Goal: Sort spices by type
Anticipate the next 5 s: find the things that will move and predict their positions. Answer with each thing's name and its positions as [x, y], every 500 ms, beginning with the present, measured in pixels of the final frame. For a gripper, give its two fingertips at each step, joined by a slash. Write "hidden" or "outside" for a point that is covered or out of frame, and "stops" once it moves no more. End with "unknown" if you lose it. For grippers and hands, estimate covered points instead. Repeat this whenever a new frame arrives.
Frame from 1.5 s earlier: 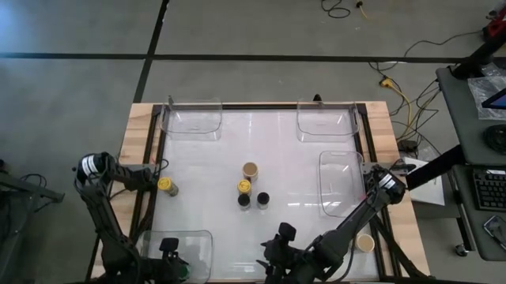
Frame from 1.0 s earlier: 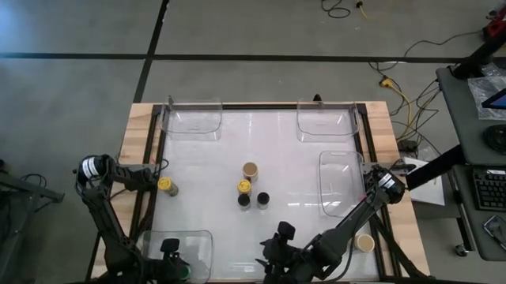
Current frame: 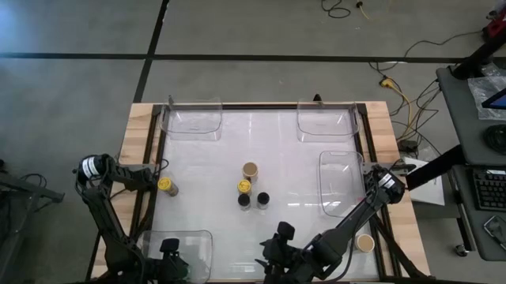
robot's left gripper: [187, 268]/[184, 282] [186, 268]/[183, 282] [186, 268]/[183, 282] [183, 265]/[180, 282] [183, 270]/outside [190, 258]/[189, 276] [185, 246]/[185, 263] [184, 246]/[184, 263] [185, 240]/[185, 257] [197, 219]/[200, 236] [213, 191]/[220, 205]
robot's right gripper: [256, 258]/[260, 245] [256, 258]/[260, 245] [257, 258]/[260, 244] [257, 258]/[260, 244] [257, 258]/[260, 244] [257, 258]/[260, 244] [257, 258]/[260, 244] [257, 258]/[260, 244] [257, 258]/[260, 244] [263, 227]/[268, 215] [260, 210]/[268, 192]

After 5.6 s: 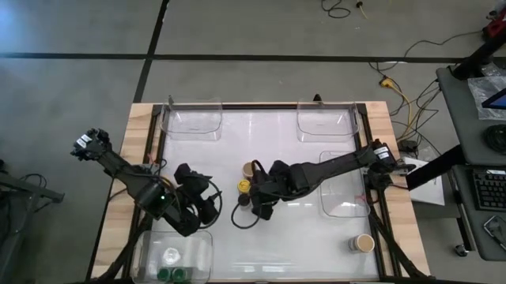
robot's left gripper: [212, 178]/[221, 192] [199, 163]/[205, 177] [191, 155]/[196, 169] [190, 152]/[196, 166] [195, 155]/[201, 169] [198, 157]/[204, 172] [198, 163]/[204, 178] [199, 163]/[205, 178] stops
robot's right gripper: [257, 199]/[266, 181] [254, 199]/[270, 188] [257, 194]/[276, 191] [256, 194]/[275, 193] [256, 197]/[273, 196] [259, 198]/[270, 198] [257, 203]/[265, 196] [272, 226]/[266, 216] [281, 231]/[271, 224] [290, 232]/[278, 229] [284, 234]/[273, 230]

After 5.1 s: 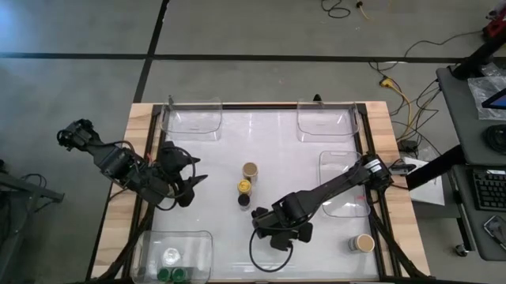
robot's left gripper: [201, 161]/[207, 175] [201, 161]/[207, 175] [202, 166]/[206, 182] [202, 167]/[207, 182] [202, 167]/[207, 182] [202, 166]/[206, 182] [203, 162]/[206, 179] [203, 163]/[206, 180] [203, 163]/[206, 180] [207, 168]/[209, 185] [206, 173]/[207, 190]
robot's right gripper: [284, 234]/[273, 230] [285, 236]/[274, 232] [288, 235]/[277, 232] [288, 239]/[275, 235] [288, 246]/[271, 239] [286, 244]/[284, 223] [280, 242]/[287, 222] [276, 243]/[283, 223] [278, 248]/[284, 228] [278, 243]/[283, 228] [279, 240]/[281, 229]

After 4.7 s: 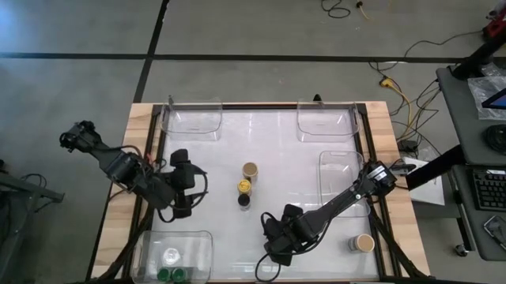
black-lidded spice jar: hidden hidden hidden [290, 177] [311, 166] [327, 159] [332, 172] [339, 169] [337, 187] [335, 203] [333, 206]
robot's left gripper: [207, 174]/[208, 191] [204, 172]/[205, 189] [201, 164]/[202, 182] [197, 161]/[198, 179] [192, 151]/[193, 167] [197, 155]/[196, 170] [205, 174]/[196, 191] [202, 177]/[192, 194] [203, 174]/[194, 191] stops
robot's right gripper: [279, 241]/[282, 229] [279, 237]/[281, 225] [277, 212]/[278, 200] [295, 182]/[296, 170] [320, 169]/[320, 156] [334, 165]/[333, 153] [339, 177]/[334, 166] [347, 174]/[342, 162] [345, 199]/[337, 190] [341, 208]/[331, 201] [338, 210]/[329, 204]

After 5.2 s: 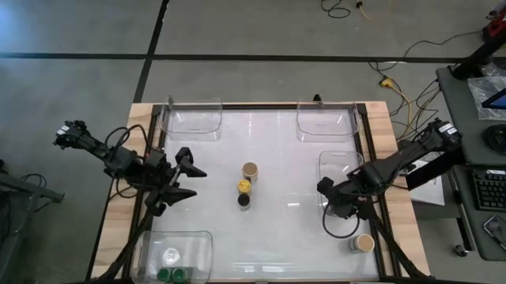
robot's left gripper: [206, 176]/[197, 193] [206, 176]/[197, 193] [206, 176]/[197, 193] [206, 176]/[197, 193] [206, 176]/[197, 194] [206, 176]/[197, 194] [210, 177]/[201, 194] [208, 160]/[207, 178] [195, 147]/[200, 162] [199, 147]/[205, 160] [205, 152]/[212, 164]
robot's right gripper: [339, 211]/[330, 204] [339, 211]/[329, 205] [339, 212]/[328, 206] [339, 212]/[328, 206] [339, 212]/[325, 203] [343, 204]/[329, 194] [321, 207]/[309, 191] [293, 211]/[285, 193] [260, 193]/[263, 172] [245, 186]/[250, 166] [251, 192]/[253, 172]

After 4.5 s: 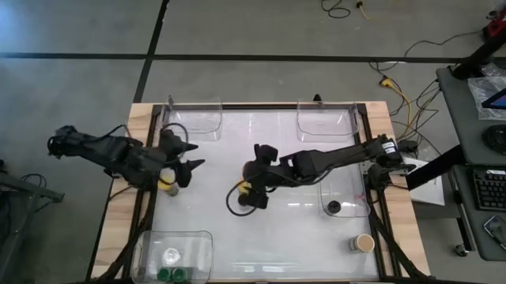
black-lidded spice jar: [244, 202] [244, 202] [244, 202] [244, 202] [244, 202] [244, 202] [244, 202] [258, 201] [281, 198] [304, 196] [333, 189]
robot's left gripper: [199, 147]/[205, 160] [205, 152]/[212, 164] [206, 157]/[211, 170] [200, 162]/[206, 174] [197, 160]/[204, 171] [195, 159]/[202, 170] [195, 157]/[203, 168] [195, 155]/[203, 166] [200, 158]/[206, 170] [207, 153]/[214, 166] [212, 152]/[218, 165]
robot's right gripper: [245, 186]/[250, 166] [251, 192]/[253, 172] [257, 216]/[248, 197] [251, 215]/[239, 199] [250, 207]/[236, 195] [251, 208]/[239, 198] [249, 206]/[241, 199] [240, 208]/[233, 199] [264, 197]/[261, 185] [303, 198]/[303, 185] [340, 194]/[341, 182]

